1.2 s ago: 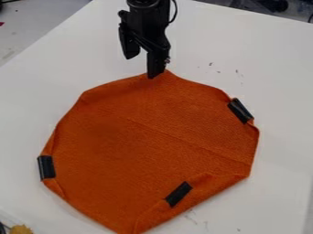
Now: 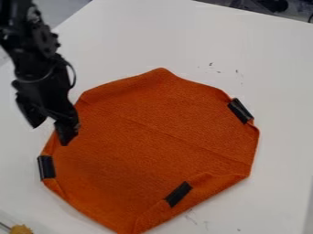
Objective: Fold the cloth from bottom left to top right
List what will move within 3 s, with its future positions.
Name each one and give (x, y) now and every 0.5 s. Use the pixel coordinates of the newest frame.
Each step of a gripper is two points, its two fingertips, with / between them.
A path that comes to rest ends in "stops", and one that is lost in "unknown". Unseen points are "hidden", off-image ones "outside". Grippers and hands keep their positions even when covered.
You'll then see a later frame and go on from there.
orange cloth: (147, 148) (147, 148) (147, 147) (147, 146) (141, 148) (145, 145) (161, 136)
black robot gripper: (38, 126)/(67, 144) (21, 166)/(52, 181) (27, 162)/(53, 176) (38, 160)/(52, 169) (41, 153)/(46, 155) (61, 129)/(67, 131) (103, 103)/(108, 105)

